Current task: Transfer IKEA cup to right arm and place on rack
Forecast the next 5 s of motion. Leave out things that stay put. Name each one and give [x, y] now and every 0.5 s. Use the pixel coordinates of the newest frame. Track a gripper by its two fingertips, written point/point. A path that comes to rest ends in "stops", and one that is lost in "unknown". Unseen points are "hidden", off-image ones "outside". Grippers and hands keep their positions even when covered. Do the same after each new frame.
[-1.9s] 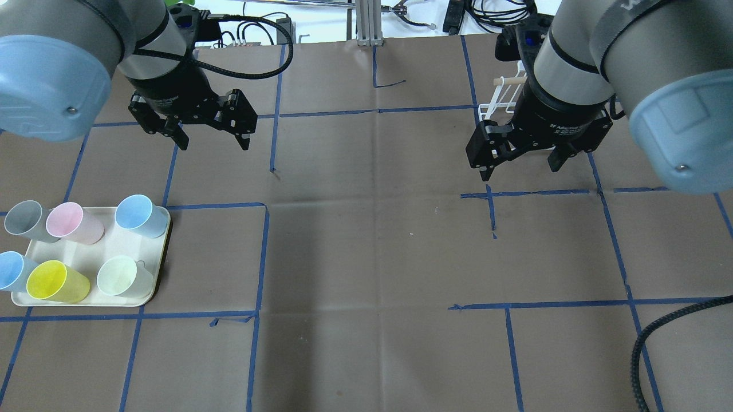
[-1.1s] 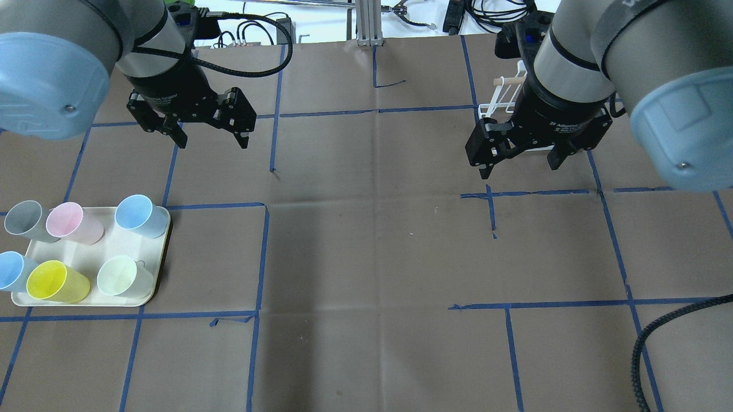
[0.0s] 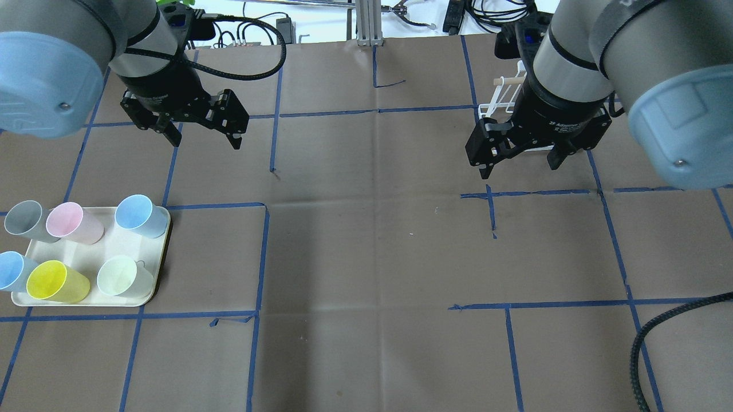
light blue cup: [142, 216] [142, 216] [142, 216] [142, 216] [142, 216] [142, 216] [141, 218] [137, 221] [122, 218] [98, 174] [107, 122]
robot's left gripper: [179, 143]/[234, 144] [117, 145]/[168, 148] [91, 163]/[138, 166] [103, 190]/[147, 192] [117, 202]/[160, 203] [130, 216]/[171, 215] [131, 220]/[171, 219] [144, 222]/[160, 222] [135, 218]/[137, 218] [104, 172]/[106, 172] [122, 116]/[123, 116]
robot's right gripper: [485, 173]/[547, 165] [484, 174]/[546, 167] [485, 174]/[547, 166] [485, 174]/[547, 166] [485, 175]/[547, 167] [485, 174]/[547, 167] [487, 176]/[549, 168] [488, 176]/[550, 169] [486, 178]/[548, 171] [481, 168]/[542, 162] [447, 98]/[505, 106]

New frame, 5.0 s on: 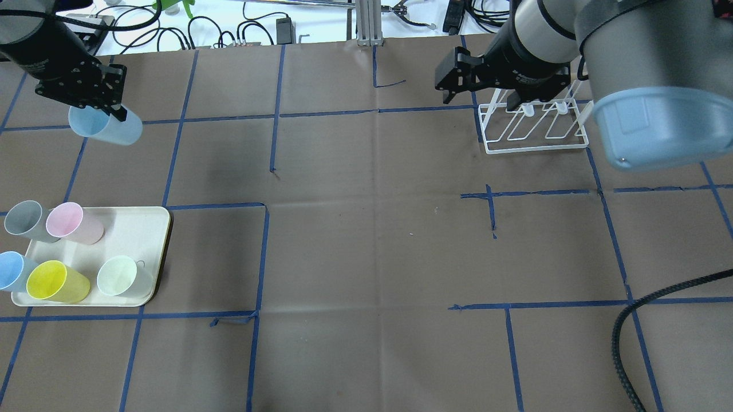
light blue cup: [105, 124] [162, 72] [237, 45] [299, 53] [320, 76] [322, 83] [333, 87] stops
robot's left gripper: [121, 118]/[122, 118] [175, 65]/[176, 65] [246, 47]/[247, 47] [316, 68]/[317, 68] [327, 92]/[328, 92] [333, 100]/[334, 101] [340, 103]/[341, 103] stops
robot's right gripper: [448, 100]/[506, 108] [410, 26]/[460, 52] outside/[434, 33] [393, 11]/[415, 62] [399, 42]/[409, 93] [392, 73]/[399, 120] [378, 69]/[387, 115] [358, 73]/[371, 117] [344, 68]/[359, 111] [341, 63]/[356, 105] [338, 61]/[353, 103]

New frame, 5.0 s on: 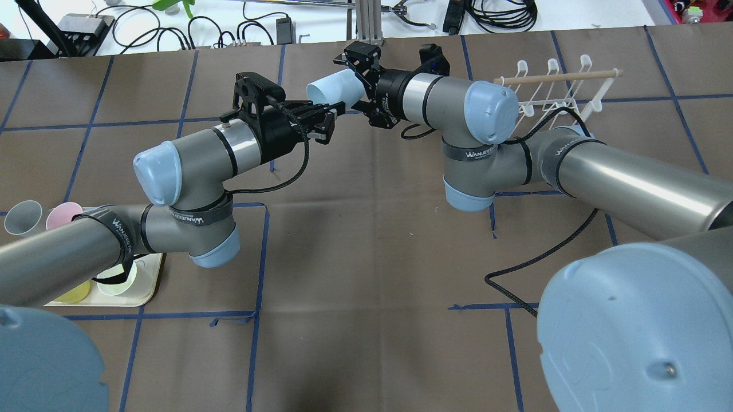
light blue cup: [336, 89] [338, 92] [338, 94] [338, 95] [337, 96] [336, 96] [345, 89] [374, 73] [424, 48] [489, 23] [523, 13]
robot's left gripper: [342, 105]/[343, 106] [345, 106]/[346, 107] [346, 106]/[347, 107] [346, 106]/[347, 106] [343, 104]/[348, 106] [319, 97]/[349, 111] [269, 104]/[303, 115] [236, 96]/[272, 100] [237, 84]/[281, 79] [215, 117]/[266, 111] [186, 143]/[244, 138]
robot's right gripper: [338, 61]/[353, 103] [334, 66]/[349, 107] [327, 71]/[343, 112] [325, 76]/[338, 111] [324, 79]/[335, 110] [324, 78]/[335, 106] [329, 74]/[339, 102] [364, 46]/[375, 73] [414, 24]/[433, 41] outside outside

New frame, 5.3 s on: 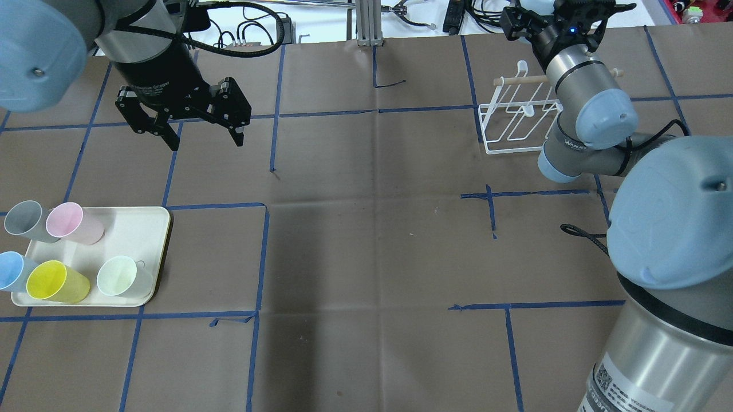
light blue cup: [539, 8] [543, 19] [536, 38] [534, 42] [521, 76] [517, 86] stops
pale greenish-white cup: [125, 277] [125, 277] [125, 277] [125, 277] [125, 277] [125, 277] [125, 277] [113, 274] [95, 269] [57, 205] [63, 135]
robot's left gripper: [180, 147]/[238, 143] [144, 184]/[200, 179] [89, 229]/[139, 223] [75, 256]/[123, 251] [100, 273]/[146, 269] [124, 287]/[167, 284] [124, 286]/[166, 284] [121, 290]/[144, 289] [115, 271]/[116, 271] [70, 205]/[72, 205] [83, 133]/[85, 134]
robot's right gripper: outside [520, 19]/[547, 18] [513, 37]/[540, 36] [511, 40]/[538, 39] [505, 46]/[544, 45] [507, 38]/[547, 37] [511, 25]/[553, 24] [487, 9]/[530, 6] [454, 17]/[490, 29] [435, 27]/[457, 60] [415, 34]/[425, 76]

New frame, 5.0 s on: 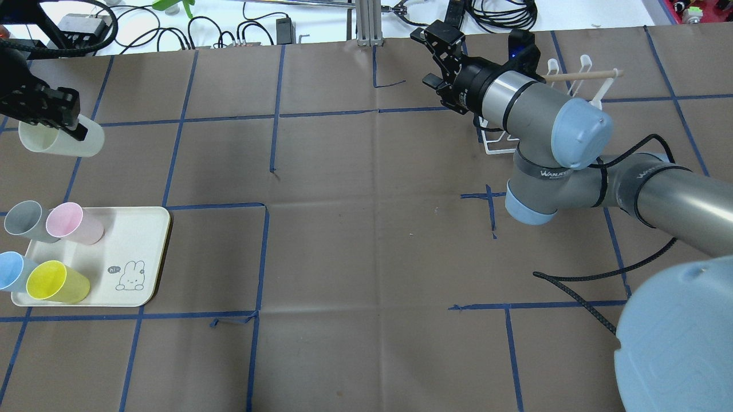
pale greenish-white cup: [61, 136] [142, 93] [224, 49] [273, 69] [314, 79] [333, 89] [339, 93] stops
robot's left gripper: [81, 135]/[83, 135] [158, 85]/[159, 86] [236, 59]/[237, 60] [284, 84]/[285, 85] [325, 96]/[326, 97] [346, 108]/[347, 109] stops
robot's right gripper: [415, 34]/[425, 76] [408, 40]/[412, 85] [408, 39]/[411, 84] [408, 37]/[411, 82] [399, 41]/[403, 86] [390, 45]/[394, 90] [389, 51]/[390, 96] [381, 61]/[382, 106] [374, 63]/[374, 108] [364, 62]/[364, 107] [357, 60]/[358, 105]

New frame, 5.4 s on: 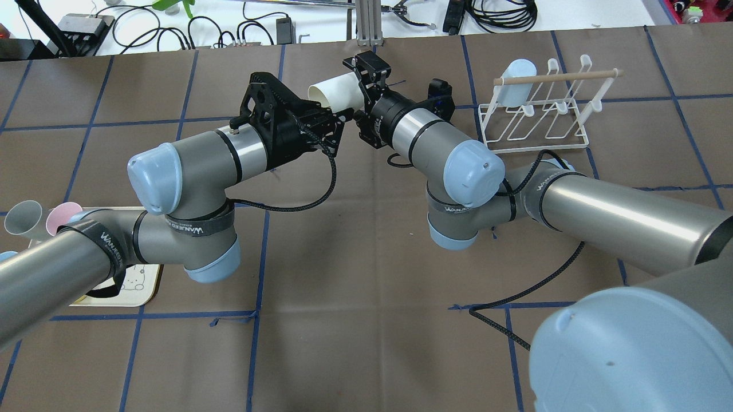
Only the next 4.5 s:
pale greenish-white cup: [339, 94] [338, 94] [338, 94] [338, 94] [337, 94] [338, 94] [352, 88] [367, 82] [413, 62] [480, 45]
robot's left gripper: [350, 111]/[351, 112] [350, 111]/[351, 112] [350, 111]/[351, 112] [350, 111]/[351, 112] [350, 112]/[352, 113] [343, 106]/[358, 117] [303, 90]/[339, 115] [243, 91]/[282, 110] [219, 83]/[259, 92] [207, 87]/[253, 93]
robot's right gripper: [349, 62]/[351, 108] [344, 65]/[347, 110] [342, 66]/[345, 112] [341, 68]/[344, 109] [339, 70]/[342, 103] [339, 70]/[341, 102] [342, 68]/[345, 100] [368, 54]/[372, 86] [414, 31]/[429, 55] [473, 19]/[502, 26]

